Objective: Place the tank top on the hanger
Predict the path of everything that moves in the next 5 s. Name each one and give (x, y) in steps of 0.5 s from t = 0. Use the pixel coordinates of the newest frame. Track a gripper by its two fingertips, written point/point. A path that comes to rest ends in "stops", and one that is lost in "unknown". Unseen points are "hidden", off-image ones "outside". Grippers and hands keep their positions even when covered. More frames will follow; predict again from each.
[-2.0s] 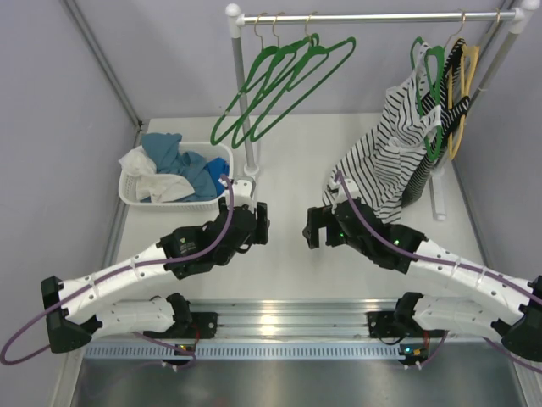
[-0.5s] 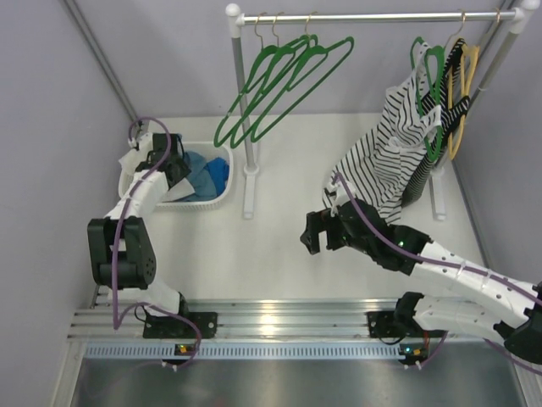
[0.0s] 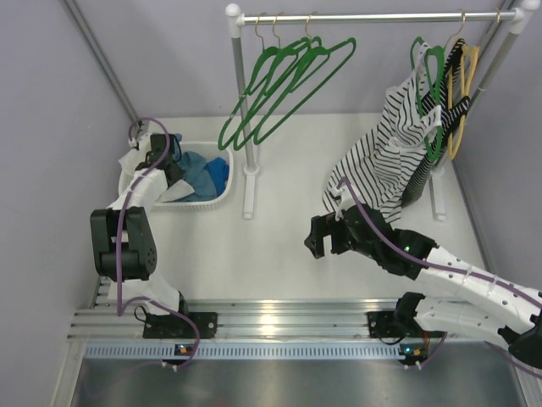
white tank top: (154, 179) (166, 181) (184, 188) (190, 192) (206, 214) (221, 236) (278, 235) (296, 231) (290, 230) stops
robot's left gripper: (172, 179)/(172, 179) (174, 163)/(174, 163) (174, 156)/(174, 156) (163, 143)/(163, 143) (197, 177)/(197, 177) (242, 205)/(242, 205) (301, 204)/(301, 204) (312, 190)/(313, 190) (287, 187)/(287, 187) (269, 204)/(278, 203) (256, 218)/(267, 216)
robot's right gripper: (306, 241)/(333, 230) (306, 242)/(333, 231) (303, 237)/(331, 225) (302, 235)/(330, 223) (307, 231)/(336, 220) (315, 235)/(343, 225) (331, 230)/(361, 223) (332, 236)/(362, 228) (323, 250)/(340, 244) (311, 250)/(318, 245) (300, 256)/(310, 248)

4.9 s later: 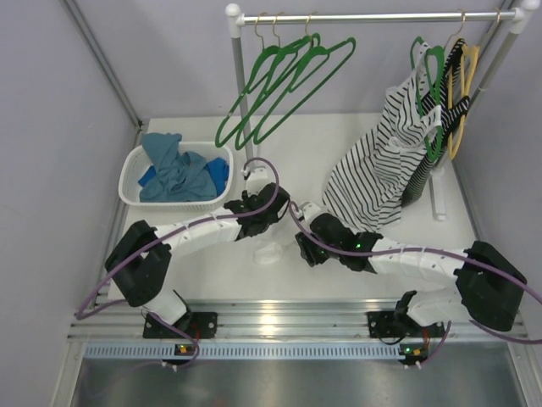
white tank top: (288, 230) (288, 230) (288, 230) (288, 230) (288, 230) (288, 230) (288, 230) (286, 230) (280, 226) (283, 222) (287, 208)
robot's left gripper: (258, 213)/(269, 211) (253, 223)/(264, 219) (257, 235)/(267, 229) (260, 234)/(270, 228) (258, 234)/(268, 227) (258, 236)/(268, 229) (262, 237)/(266, 234) (259, 230)/(259, 230) (252, 212)/(252, 212) (244, 190)/(244, 190) (228, 139)/(228, 139)
robot's right gripper: (302, 254)/(310, 247) (297, 251)/(308, 242) (295, 249)/(304, 242) (294, 248)/(300, 242) (293, 247)/(300, 240) (292, 246)/(298, 240) (293, 247)/(297, 242) (295, 243)/(295, 243) (302, 226)/(303, 225) (315, 192)/(316, 192) (343, 133)/(344, 133)

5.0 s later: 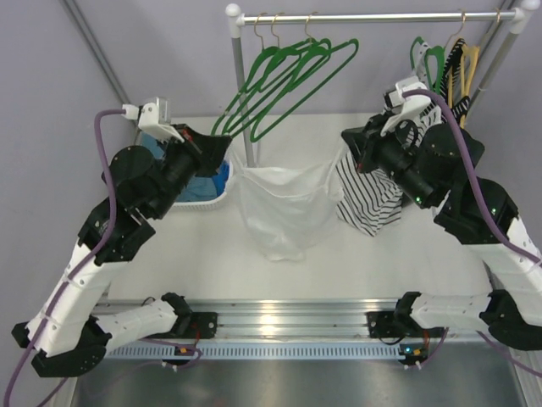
white tank top: (287, 207) (287, 227) (289, 242) stops
robot's left gripper: (228, 136)/(228, 136) (247, 171)/(247, 171) (253, 263)/(253, 263) (254, 266)/(256, 265) (242, 265)/(249, 262) (238, 258)/(246, 256) (239, 255)/(246, 253) stops
robot's right gripper: (344, 131)/(344, 131) (335, 179)/(335, 179) (335, 263)/(336, 262) (334, 267)/(335, 267) (334, 267)/(341, 266) (316, 223)/(333, 222) (300, 94)/(332, 102) (291, 81)/(325, 92) (281, 77)/(316, 89) (293, 87)/(313, 92) (303, 92)/(314, 94)

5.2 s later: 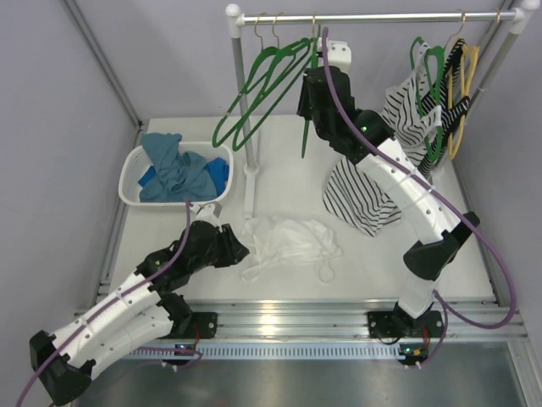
green hanger: (313, 85) (312, 84) (309, 84) (309, 83) (319, 80) (331, 101) (346, 169) (346, 194) (343, 208) (342, 224) (338, 244)
robot's left gripper: (239, 252)/(247, 251) (239, 252)/(248, 251) (239, 251)/(248, 250) (239, 248)/(247, 247) (239, 248)/(247, 247) (239, 248)/(248, 247) (243, 258)/(252, 257) (237, 267)/(246, 266) (237, 271)/(244, 270) (246, 270)/(246, 270) (248, 251)/(248, 251)
robot's right gripper: (304, 96)/(314, 97) (310, 96)/(318, 96) (306, 87)/(313, 87) (310, 89)/(311, 89) (320, 79)/(320, 78) (331, 93)/(332, 92) (349, 170)/(350, 170) (354, 205)/(354, 205) (349, 213)/(350, 213) (349, 222)/(349, 222) (346, 244)/(347, 244)

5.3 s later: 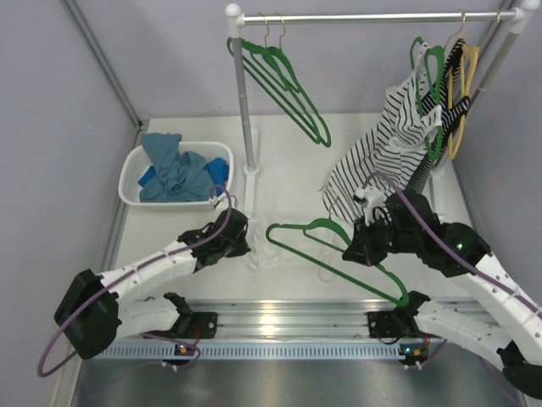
green hanger: (335, 254) (328, 260) (321, 263) (309, 260) (297, 264) (289, 260) (285, 262) (280, 264) (278, 265) (276, 266) (274, 269)
robot's left gripper: (246, 246)/(246, 246) (245, 242)/(245, 242) (247, 241)/(247, 241) (248, 240)/(248, 240) (248, 239)/(248, 239) (247, 242)/(247, 242) (243, 244)/(244, 244) (249, 236)/(261, 236) (266, 226)/(278, 227) (276, 228)/(284, 229) (279, 232)/(279, 232)
robot's right gripper: (344, 255)/(344, 254) (336, 262)/(337, 262) (330, 263)/(330, 263) (318, 261)/(319, 261) (307, 265)/(307, 264) (299, 261)/(299, 261) (293, 263)/(293, 263) (291, 263)/(291, 263) (290, 264)/(290, 263) stops

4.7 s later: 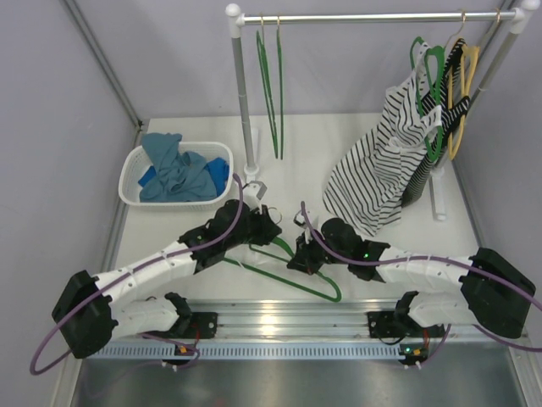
green hanger: (276, 266) (275, 269) (275, 270) (273, 273) (270, 276) (268, 278) (266, 272) (264, 262) (261, 259) (262, 258) (266, 250)
robot's left gripper: (279, 230)/(280, 230) (280, 233)/(280, 233) (282, 236)/(282, 236) (283, 240)/(283, 240) (280, 245)/(280, 245) (279, 247)/(279, 247) (276, 243)/(276, 243) (268, 230)/(268, 230) (264, 228)/(264, 228) (265, 228)/(265, 228) (268, 218)/(268, 218)
robot's right gripper: (288, 264)/(288, 264) (292, 267)/(299, 262) (307, 257)/(321, 251) (321, 262)/(328, 260) (332, 277)/(342, 275) (329, 278)/(340, 277) (334, 278)/(334, 278) (344, 273)/(345, 273) (344, 269)/(345, 269) (337, 257)/(337, 257) (323, 243)/(324, 243)

